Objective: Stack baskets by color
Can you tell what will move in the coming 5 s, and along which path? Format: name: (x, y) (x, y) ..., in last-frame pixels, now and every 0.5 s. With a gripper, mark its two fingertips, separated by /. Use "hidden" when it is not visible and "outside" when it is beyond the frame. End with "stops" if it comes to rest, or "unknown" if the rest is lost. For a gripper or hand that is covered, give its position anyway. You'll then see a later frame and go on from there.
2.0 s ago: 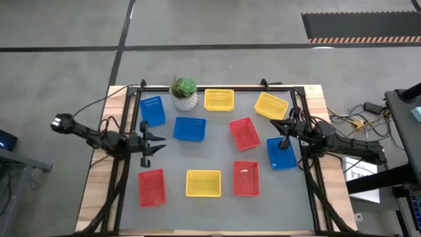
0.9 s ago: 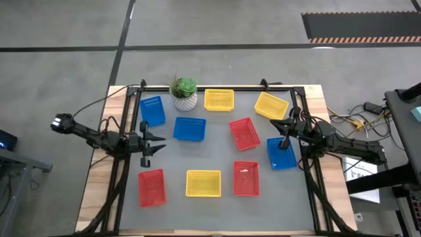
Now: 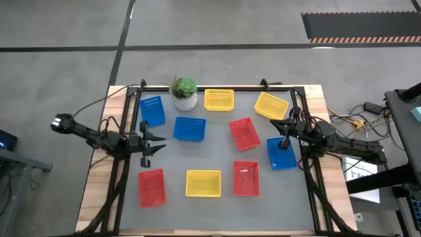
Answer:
robot's left gripper: (167, 141)/(167, 146) (167, 141)/(167, 146) (165, 140)/(165, 145) (156, 132)/(156, 136) (153, 127)/(153, 131) (157, 128)/(157, 132) (165, 134)/(165, 138) (168, 136)/(168, 140) (167, 135)/(167, 140) (163, 131)/(163, 136) (162, 130)/(162, 135)
robot's right gripper: (268, 122)/(268, 122) (268, 122)/(268, 122) (267, 123)/(267, 123) (268, 122)/(268, 122) (268, 133)/(268, 133) (261, 141)/(261, 141) (239, 156)/(239, 156) (227, 172)/(227, 172) (239, 178)/(239, 178) (244, 186)/(243, 179) (249, 198)/(248, 191)

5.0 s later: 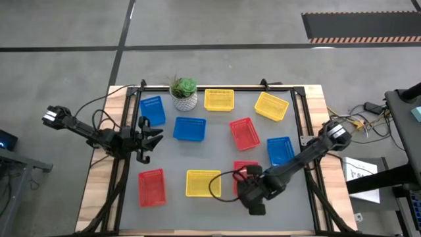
red plastic basket: (246, 178) (245, 178) (245, 183) (244, 189) (242, 171) (239, 146) (241, 140) (242, 135) (244, 129) stops
robot's left gripper: (162, 130)/(162, 135) (162, 130)/(162, 135) (162, 130)/(162, 134) (162, 130)/(162, 134) (162, 129)/(162, 134) (148, 119)/(149, 123) (144, 117)/(145, 122) stops
robot's right gripper: (249, 198)/(248, 191) (251, 199)/(250, 193) (250, 196)/(250, 196) (256, 203)/(256, 203) (256, 188)/(256, 188) (252, 157)/(252, 157) (252, 140)/(252, 140) stops

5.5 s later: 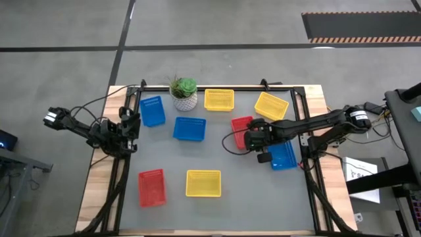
robot's left gripper: (144, 117)/(144, 121) (146, 118)/(147, 122) (153, 122)/(153, 126) (169, 132)/(168, 136) (186, 139)/(186, 143) (197, 139)/(199, 142) (203, 130)/(206, 131) stops
robot's right gripper: (253, 144)/(252, 140) (250, 148)/(250, 144) (233, 152)/(233, 151) (238, 150)/(238, 149) (243, 147)/(243, 146) (243, 147)/(243, 146) (248, 147)/(248, 146) (256, 142)/(256, 141) stops

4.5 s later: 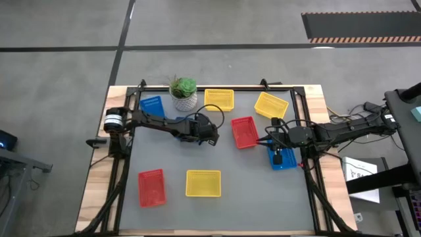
blue plastic basket: (189, 128) (191, 127) (192, 128) (181, 126) (166, 118) (153, 110) (149, 105) (152, 102) (152, 102) (151, 103) (151, 106)
robot's left gripper: (203, 129)/(206, 131) (205, 130)/(205, 130) (204, 134)/(204, 134) (188, 142)/(188, 142) (161, 130)/(161, 130) (155, 123)/(155, 123) (154, 116)/(154, 116) (156, 113)/(156, 113) (156, 113)/(156, 113) (157, 111)/(157, 112) (153, 113)/(154, 115)

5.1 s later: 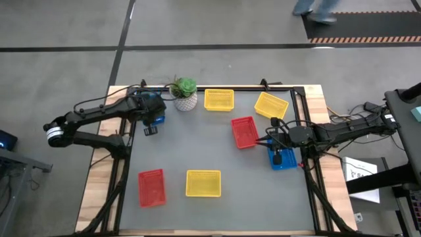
robot's left gripper: (152, 113)/(152, 115) (153, 113)/(153, 115) (182, 135)/(183, 137) (193, 140)/(193, 142) (201, 157)/(201, 159) (197, 171)/(197, 173) (197, 166)/(197, 169) (194, 164)/(194, 166) (192, 157)/(192, 160) stops
robot's right gripper: (255, 143)/(255, 141) (255, 143)/(255, 141) (255, 143)/(255, 141) (255, 143)/(255, 142) (252, 142)/(252, 141) (242, 146)/(242, 141) (228, 156)/(228, 150) (221, 167)/(221, 160) (212, 177)/(213, 168) (210, 175)/(210, 167) (206, 175)/(206, 174)

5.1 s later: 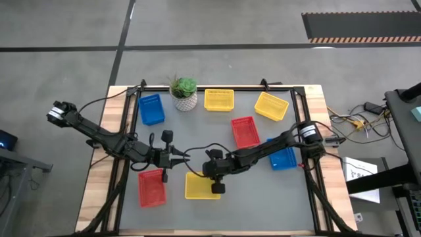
yellow plastic basket: (203, 186) (210, 178) (217, 157) (219, 127) (218, 112) (217, 97) stops
robot's right gripper: (206, 175)/(206, 174) (209, 172)/(209, 172) (221, 147)/(221, 147) (225, 106)/(225, 106) (221, 87)/(221, 87) (219, 86)/(219, 86) (220, 87)/(220, 86) (224, 89)/(224, 87) (221, 85)/(222, 81) (217, 82)/(217, 82) (205, 83)/(205, 83)

